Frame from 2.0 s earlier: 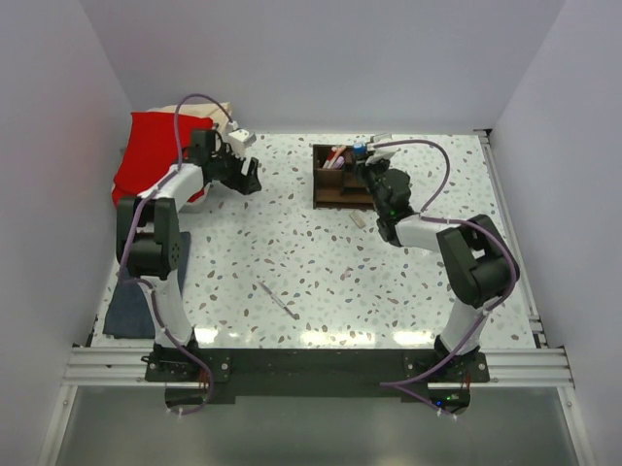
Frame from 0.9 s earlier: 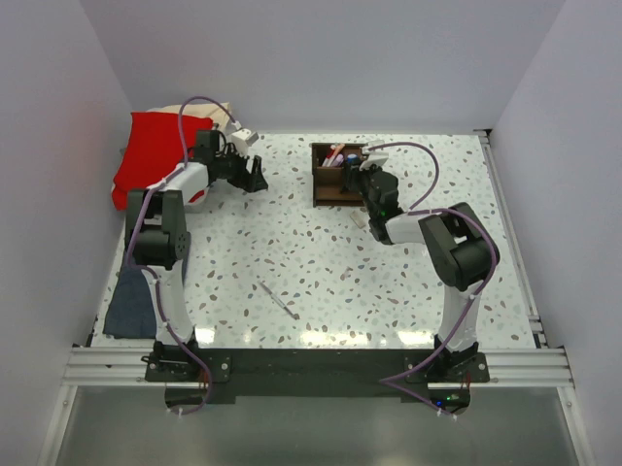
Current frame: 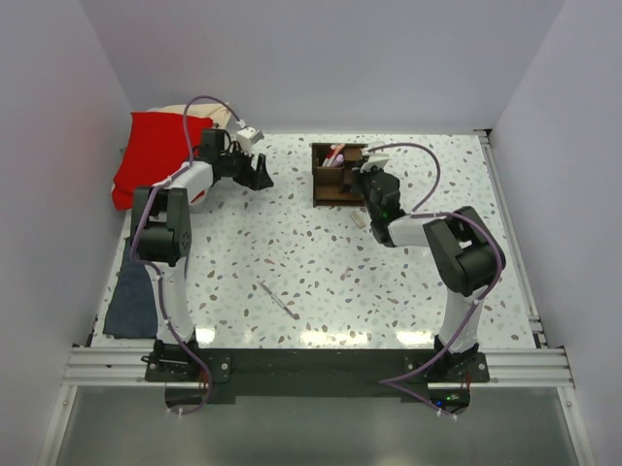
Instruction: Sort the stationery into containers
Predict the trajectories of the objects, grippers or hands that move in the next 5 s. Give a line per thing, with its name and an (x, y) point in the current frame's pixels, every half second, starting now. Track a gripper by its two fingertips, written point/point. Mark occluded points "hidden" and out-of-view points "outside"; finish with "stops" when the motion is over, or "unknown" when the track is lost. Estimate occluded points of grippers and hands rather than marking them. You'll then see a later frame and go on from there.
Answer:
blue and grey glue stick: hidden hidden (375, 185) (388, 220) (418, 216) (447, 224) (476, 233) (488, 241) (457, 236) (377, 242) (345, 233)
robot's left gripper: (258, 175)/(273, 183) (258, 175)/(273, 183) (258, 172)/(273, 180) (255, 172)/(271, 181) (251, 169)/(268, 178) (250, 173)/(267, 183) (250, 175)/(267, 184) (250, 175)/(267, 184) (251, 178)/(268, 187) (269, 206)/(275, 226) (279, 240)/(283, 258)
robot's right gripper: (353, 165)/(354, 164) (351, 166)/(363, 164) (361, 136)/(373, 133) (378, 174)/(392, 169) (404, 204)/(416, 202) (423, 218)/(439, 220) (451, 226)/(475, 233) (482, 244)/(499, 253) (453, 238)/(462, 241) (369, 245)/(374, 239) (347, 259)/(347, 251)

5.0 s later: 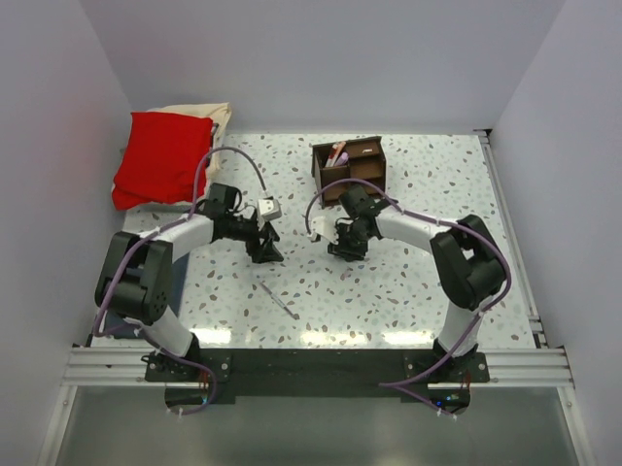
blue and grey glue stick: (343, 232) (344, 256) (344, 267) (345, 265) (346, 263) (344, 257) (326, 200) (318, 164) (323, 163) (328, 163) (329, 161)
robot's left gripper: (280, 240)/(284, 258) (320, 227)/(321, 245) (338, 255)/(336, 275) (337, 251)/(337, 269) (340, 253)/(340, 269) (343, 255)/(343, 265) (317, 182)/(319, 192) (312, 159)/(315, 167) (317, 162)/(320, 169) (322, 161)/(324, 169) (322, 159)/(325, 167)
robot's right gripper: (347, 260)/(347, 251) (358, 260)/(362, 245) (371, 256)/(377, 241) (373, 256)/(378, 242) (374, 257)/(380, 243) (374, 258)/(380, 245) (375, 174)/(387, 166) (361, 151)/(366, 163) (352, 144)/(355, 156) (338, 154)/(340, 164) (334, 157)/(336, 164)

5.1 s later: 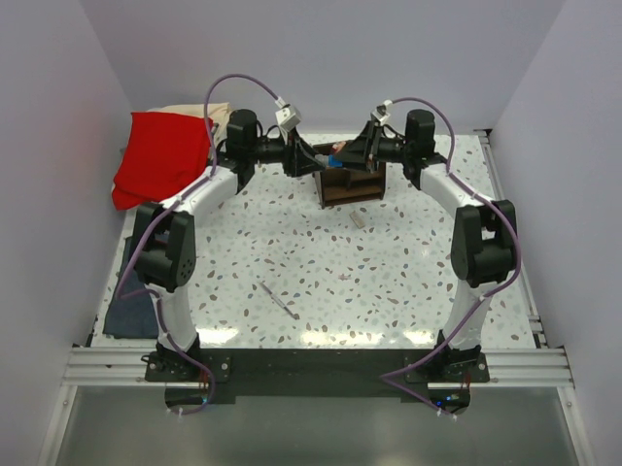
blue and grey glue stick: (329, 160) (333, 146) (366, 134) (376, 160) (381, 167) (375, 171) (369, 169) (369, 165) (370, 163) stops
robot's left gripper: (322, 158)/(325, 166) (322, 157)/(326, 165) (296, 170)/(303, 182) (293, 173)/(301, 185) (293, 177)/(301, 189) (294, 178)/(302, 190) (294, 178)/(302, 190) (295, 178)/(302, 190) (295, 178)/(303, 190) (293, 178)/(301, 189) (288, 188)/(297, 198)
robot's right gripper: (334, 158)/(335, 164) (336, 154)/(337, 159) (369, 132)/(375, 130) (378, 159)/(384, 153) (382, 166)/(387, 158) (375, 170)/(380, 163) (368, 169)/(373, 162) (368, 166)/(372, 159) (363, 163)/(375, 148) (374, 173)/(393, 162) (370, 212)/(385, 206)

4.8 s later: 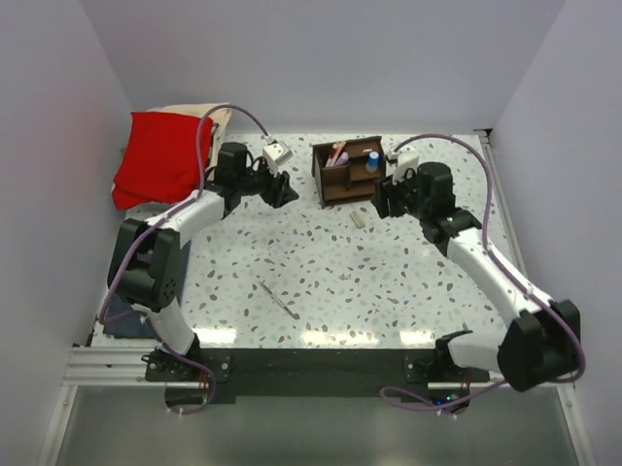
beige eraser: (358, 219) hidden hidden hidden hidden hidden (356, 218) (347, 213) (341, 209) hidden hidden
robot's left gripper: (289, 184)/(298, 195) (284, 200)/(293, 210) (276, 205)/(286, 216) (275, 207)/(285, 218) (274, 206)/(284, 216) (275, 209)/(286, 219) (278, 202)/(288, 211) (280, 196)/(290, 206) (280, 196)/(290, 206) (274, 202)/(285, 211) (270, 201)/(280, 210)
robot's right gripper: (372, 200)/(389, 192) (359, 216)/(374, 210) (353, 228)/(368, 223) (356, 234)/(369, 230) (352, 227)/(366, 223) (354, 223)/(361, 222) (358, 227)/(361, 227) (362, 215)/(362, 215) (353, 220)/(365, 218) (336, 206)/(350, 206) (335, 213)/(348, 213)

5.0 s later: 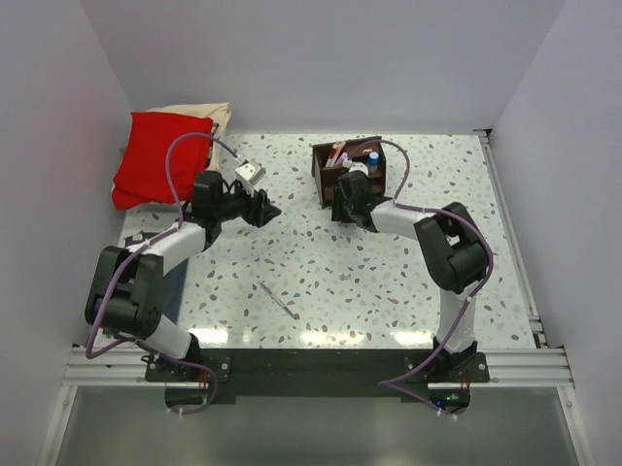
robot's left gripper: (269, 201)/(280, 210) (268, 201)/(279, 210) (270, 201)/(280, 210) (270, 202)/(281, 211) (270, 201)/(281, 210) (272, 203)/(282, 211) (274, 200)/(284, 208) (275, 203)/(284, 212) (265, 231)/(271, 246) (262, 268)/(259, 286) (271, 285)/(266, 303)
robot's right gripper: (335, 213)/(348, 213) (338, 213)/(344, 213) (365, 204)/(370, 202) (364, 198)/(369, 197) (366, 190)/(371, 189) (366, 184)/(371, 183) (360, 184)/(379, 181) (367, 191)/(384, 188) (354, 238)/(361, 227) (328, 259)/(330, 248) (337, 256)/(342, 244)

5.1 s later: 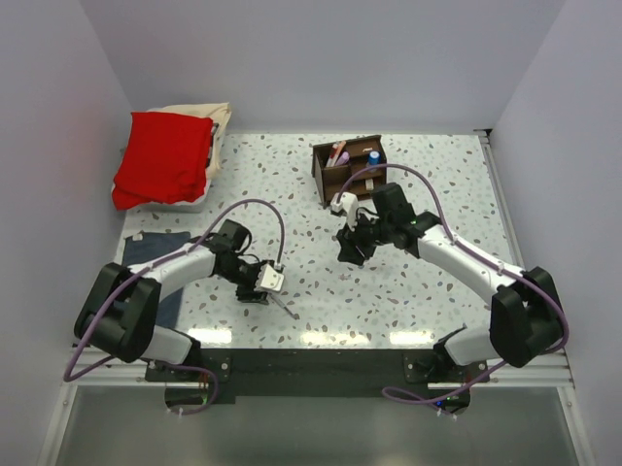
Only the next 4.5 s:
thin white and purple pen: (278, 300) (278, 300) (290, 286) (293, 277) (294, 272) stops
robot's left gripper: (274, 286)/(269, 303) (284, 296)/(281, 305) (296, 283)/(296, 287) (300, 274)/(300, 276) (298, 269)/(298, 272) stops
robot's right gripper: (338, 259)/(344, 247) (340, 261)/(346, 249) (351, 271)/(353, 258) (349, 279)/(348, 269) (344, 285)/(343, 276) (344, 283)/(344, 275) stops

